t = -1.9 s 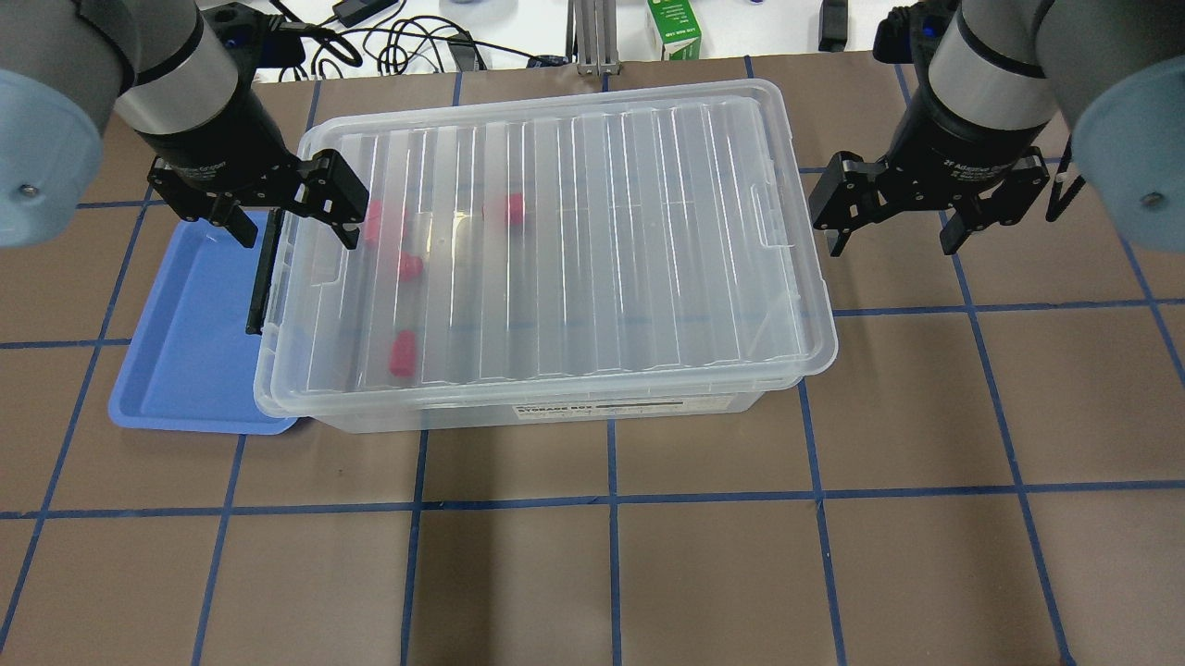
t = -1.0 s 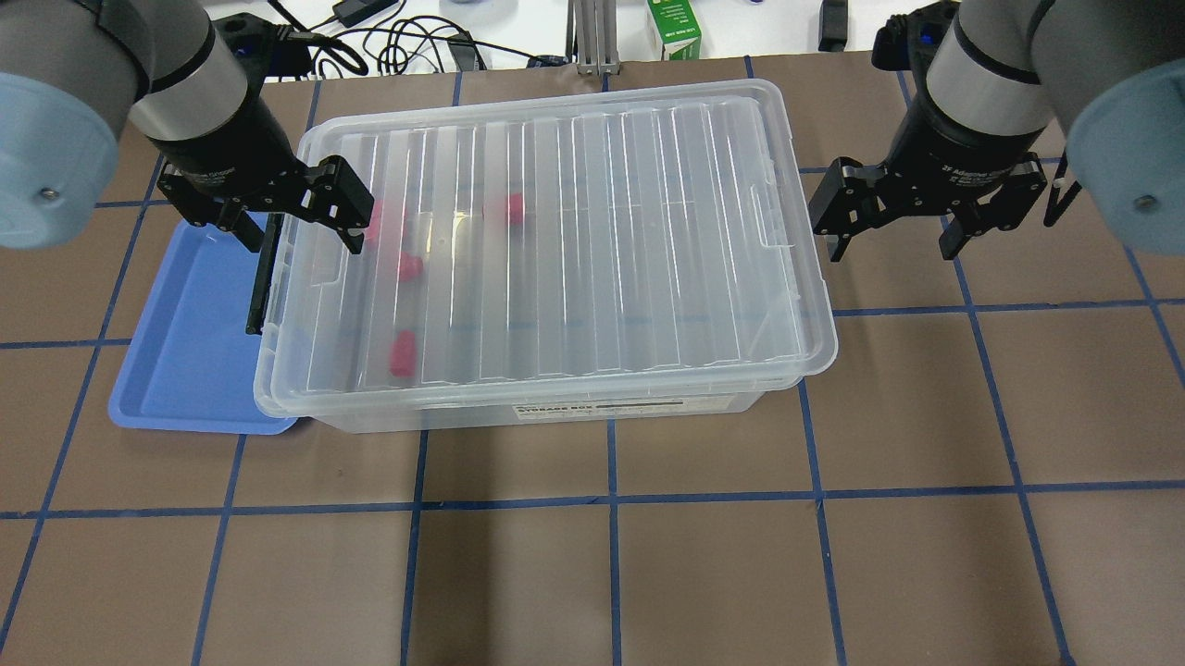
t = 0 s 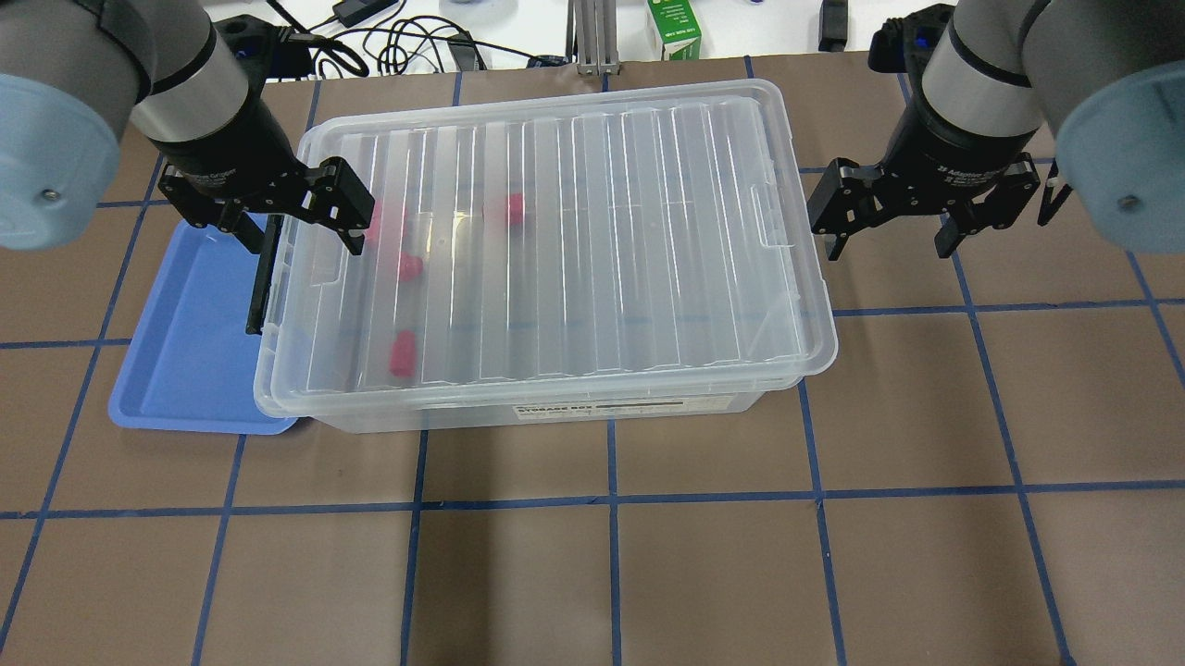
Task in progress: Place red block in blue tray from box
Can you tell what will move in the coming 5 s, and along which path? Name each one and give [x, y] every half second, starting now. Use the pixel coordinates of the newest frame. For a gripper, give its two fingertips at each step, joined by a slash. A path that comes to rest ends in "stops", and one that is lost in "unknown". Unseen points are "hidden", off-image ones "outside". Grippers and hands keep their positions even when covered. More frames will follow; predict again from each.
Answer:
clear plastic box lid: [546, 240] [546, 240] [546, 240] [546, 240] [562, 238] [598, 234] [645, 230] [697, 227] [734, 225] [748, 224] [748, 224]
robot's left gripper: [264, 245]/[354, 245] [265, 245]/[355, 245] [266, 246]/[356, 246] [267, 247]/[356, 247] [268, 248]/[357, 247] [275, 257]/[364, 252] [279, 263]/[367, 257] [312, 271]/[396, 269] [333, 286]/[411, 288] [340, 306]/[413, 312] [354, 313]/[422, 322]
robot's right gripper: [816, 246]/[911, 244] [797, 241]/[884, 239] [775, 218]/[853, 217] [770, 222]/[844, 220] [778, 222]/[852, 219] [809, 216]/[884, 211] [860, 211]/[935, 203] [912, 210]/[987, 199] [947, 203]/[1023, 186] [964, 202]/[1040, 185] [980, 174]/[1061, 157]

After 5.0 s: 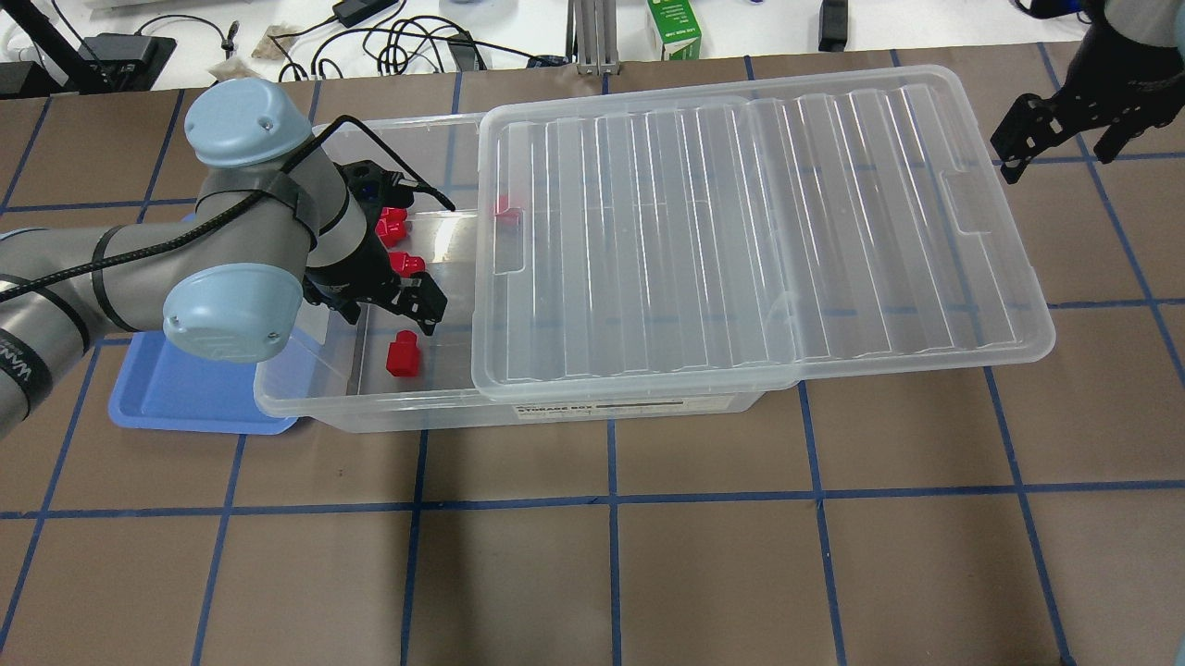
red block: [404, 353] [404, 353] [404, 353] [404, 353] [404, 353] [403, 353] [397, 343] [380, 316] [339, 262] [250, 243] [191, 259]
robot's left gripper: [352, 312]/[421, 321] [370, 325]/[435, 333] [367, 340]/[431, 346] [372, 353]/[434, 357] [373, 357]/[434, 360] [372, 362]/[428, 363] [389, 359]/[411, 358] [380, 334]/[404, 333] [338, 284]/[365, 283] [236, 256]/[264, 256] [146, 276]/[170, 279]
robot's right gripper: [977, 177]/[1057, 160] [1003, 155]/[1091, 136] [1002, 161]/[1089, 141] [1002, 172]/[1089, 154] [1005, 167]/[1094, 149] [1005, 168]/[1094, 150] [1003, 171]/[1092, 153] [1002, 173]/[1090, 155] [1002, 175]/[1090, 158] [1003, 177]/[1091, 160] [1012, 181]/[1099, 163]

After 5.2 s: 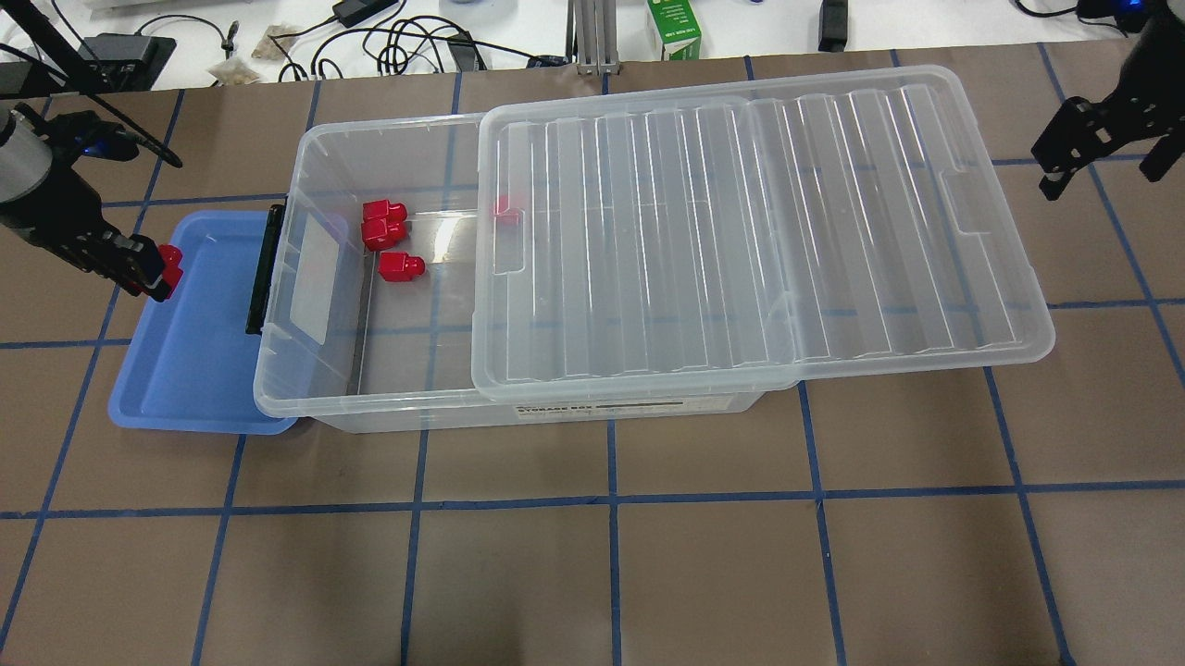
clear plastic box lid: [748, 224] [748, 224] [748, 224] [744, 224] [715, 224] [679, 227] [630, 232] [581, 237] [553, 240] stops
red block: [163, 266] [185, 283] [213, 306] [219, 315] stops
robot's left gripper: [140, 289]/[162, 293] [176, 306]/[196, 310] [197, 323]/[215, 327] [190, 314]/[219, 320] [169, 297]/[216, 306] [176, 262]/[234, 266] [214, 239]/[291, 241] [258, 240]/[346, 239] [267, 241]/[358, 238] [276, 241]/[368, 235] [279, 242]/[372, 238]
robot's right gripper: [1019, 188]/[1106, 172] [1025, 191]/[1107, 180] [990, 193]/[1064, 183] [973, 191]/[1045, 181] [951, 189]/[1024, 179] [906, 185]/[979, 179] [865, 185]/[939, 182] [820, 189]/[895, 188] [795, 193]/[870, 193] [790, 194]/[865, 194] [796, 175]/[873, 176]

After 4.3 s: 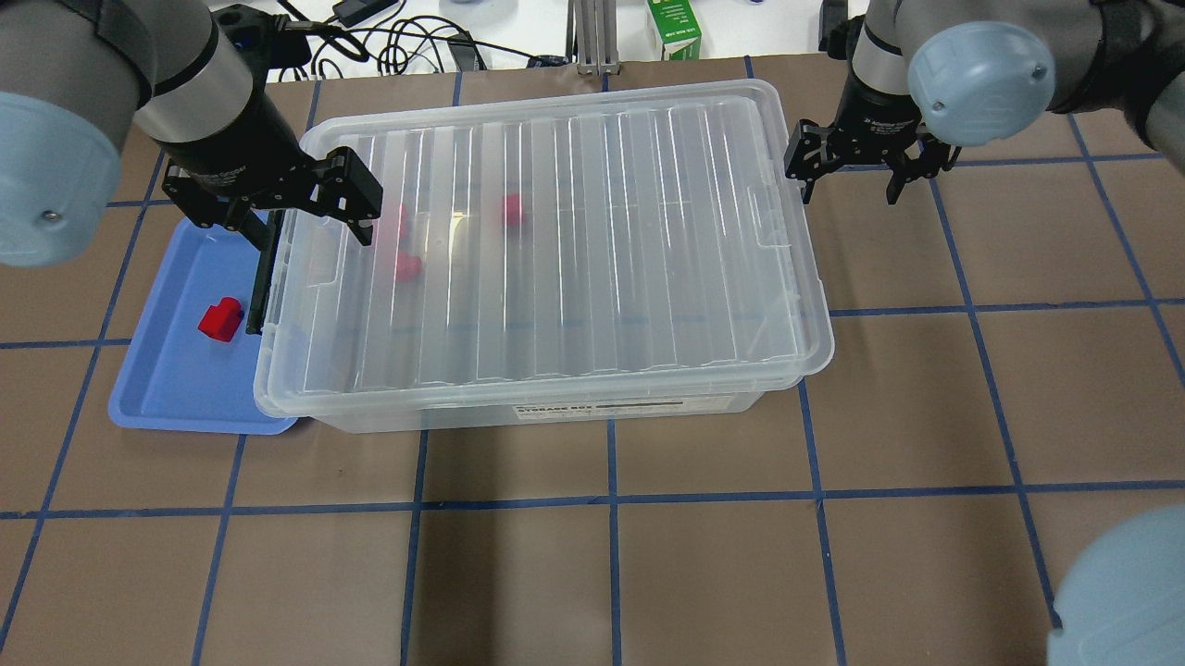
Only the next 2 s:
robot's right gripper: [791, 194]/[866, 194] [791, 190]/[866, 190] [805, 159]/[888, 162] [788, 179]/[880, 185] [777, 194]/[870, 198]

